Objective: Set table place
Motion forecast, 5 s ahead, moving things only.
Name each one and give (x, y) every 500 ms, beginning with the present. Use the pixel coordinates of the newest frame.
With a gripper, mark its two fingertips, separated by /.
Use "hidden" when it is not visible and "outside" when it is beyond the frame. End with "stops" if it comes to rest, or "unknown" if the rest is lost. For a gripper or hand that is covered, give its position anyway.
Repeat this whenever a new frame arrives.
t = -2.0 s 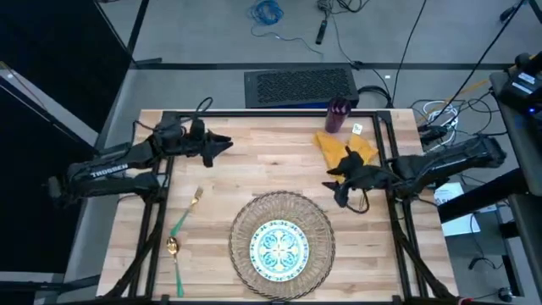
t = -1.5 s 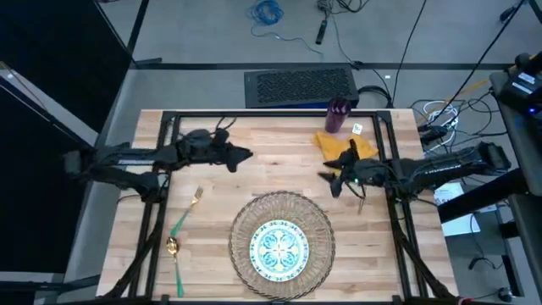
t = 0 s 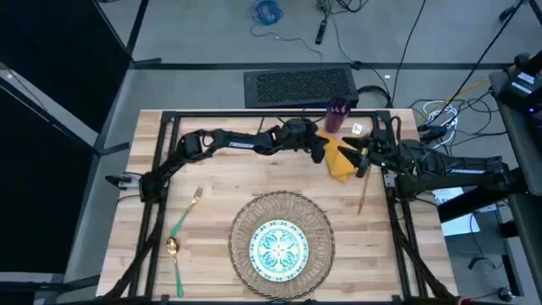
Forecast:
yellow cloth napkin: (344, 153) (344, 153) (344, 153) (344, 153) (343, 154) (338, 157) (334, 160) (327, 162) (297, 156) stops
left gripper: (329, 141)/(324, 135) (332, 134)/(326, 126) (324, 127)/(320, 118) (326, 141)/(324, 130) (334, 163)/(333, 150) (328, 162)/(327, 153) (322, 161)/(321, 156) (313, 161)/(313, 158) (281, 159)/(281, 156) (270, 147)/(270, 137) (280, 151)/(274, 133)
right gripper: (337, 147)/(342, 138) (337, 147)/(342, 138) (337, 147)/(342, 138) (337, 147)/(342, 138) (337, 147)/(341, 138) (336, 149)/(340, 139) (336, 151)/(338, 141) (335, 152)/(337, 142) (335, 155)/(335, 144) (334, 158)/(335, 146) (324, 160)/(328, 151)

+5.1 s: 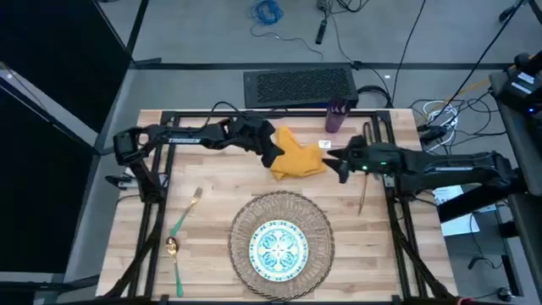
left gripper: (284, 152)/(276, 133) (290, 155)/(279, 136) (290, 155)/(279, 136) (290, 158)/(279, 140) (285, 156)/(277, 141) (278, 148)/(272, 139) (271, 141)/(268, 137) (270, 145)/(268, 143) (272, 151)/(270, 149) stops
right gripper: (322, 160)/(327, 152) (322, 164)/(325, 151) (321, 164)/(325, 152) (321, 163)/(324, 155) (316, 155)/(318, 151) (307, 144)/(309, 140) (298, 133)/(300, 130) (310, 143)/(312, 136) (316, 158)/(318, 147) stops

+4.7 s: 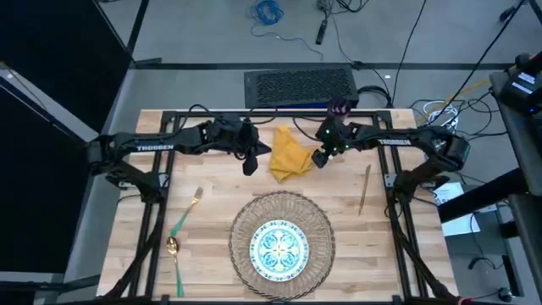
yellow cloth napkin: (292, 155) (292, 155) (287, 156) (288, 155) (287, 151) (283, 139) (275, 155) (266, 176) (264, 188) stops
left gripper: (272, 151)/(270, 149) (272, 151)/(270, 149) (270, 146)/(269, 144) (269, 144)/(267, 142) (260, 136)/(259, 134) (251, 131)/(249, 130) (249, 132)/(247, 130) (248, 134)/(246, 131) (247, 132)/(246, 131) (257, 146)/(256, 143) (253, 169)/(254, 166)
right gripper: (316, 155)/(318, 147) (314, 154)/(316, 149) (301, 149)/(303, 146) (291, 135)/(292, 132) (284, 134)/(286, 131) (276, 114)/(278, 112) (277, 129)/(279, 126) (281, 152)/(283, 150) (278, 167)/(279, 164) (279, 167)/(281, 164) (283, 173)/(284, 169)

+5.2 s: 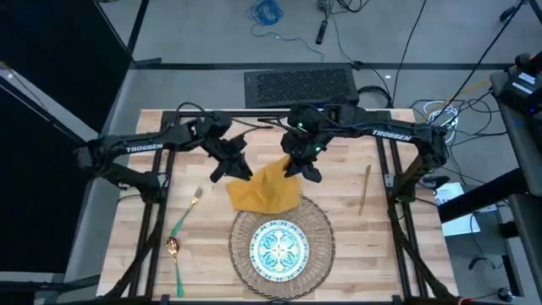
left gripper: (250, 180)/(252, 175) (255, 183)/(259, 176) (258, 186)/(264, 176) (261, 187)/(265, 175) (264, 188)/(267, 175) (266, 191)/(266, 182) (267, 193)/(265, 190) (259, 188)/(258, 186) (253, 188)/(252, 185) (252, 193)/(250, 191) (248, 193)/(246, 190)
right gripper: (285, 176)/(285, 173) (285, 183)/(286, 179) (285, 187)/(286, 182) (285, 187)/(286, 183) (285, 187)/(285, 183) (285, 187)/(285, 183) (285, 187)/(286, 183) (285, 187)/(286, 183) (283, 185)/(284, 181) (278, 180)/(279, 177) (274, 175)/(275, 172)

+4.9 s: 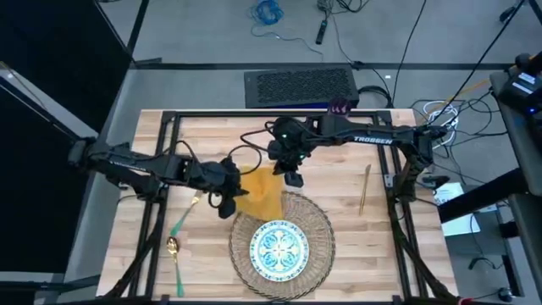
yellow cloth napkin: (258, 192) (255, 193) (252, 193) stops
left gripper: (249, 193)/(247, 191) (243, 190)/(242, 188) (238, 188)/(236, 186) (232, 185)/(230, 183) (232, 185)/(231, 183) (233, 186)/(231, 184) (233, 186)/(231, 184) (232, 186)/(231, 184) (231, 187)/(230, 184) (229, 188)/(228, 185) (227, 189)/(226, 186)
right gripper: (274, 175)/(274, 172) (275, 176)/(275, 171) (276, 177)/(277, 170) (278, 178)/(278, 169) (274, 185)/(274, 176) (271, 192)/(271, 183) (267, 198)/(268, 188) (266, 194)/(267, 188) (266, 193)/(268, 188) (269, 194)/(270, 189) (272, 195)/(273, 191)

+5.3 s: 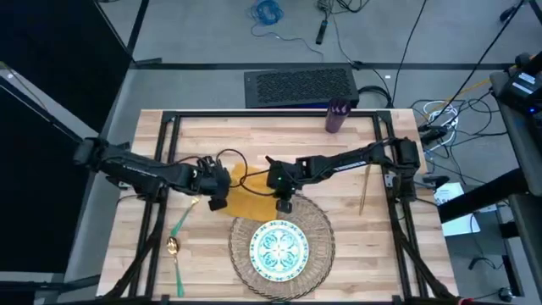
yellow cloth napkin: (250, 193) (250, 193) (260, 191) (264, 190) (264, 190) (264, 190) (264, 190) (263, 190) (264, 190) stops
right gripper: (274, 196)/(274, 191) (276, 197)/(277, 192) (284, 203)/(285, 199) (280, 186)/(283, 181) (283, 183)/(286, 176) (284, 184)/(286, 177) (284, 183)/(285, 180) (279, 177)/(280, 174) (287, 173)/(289, 169) (295, 174)/(296, 171) (300, 176)/(302, 172)

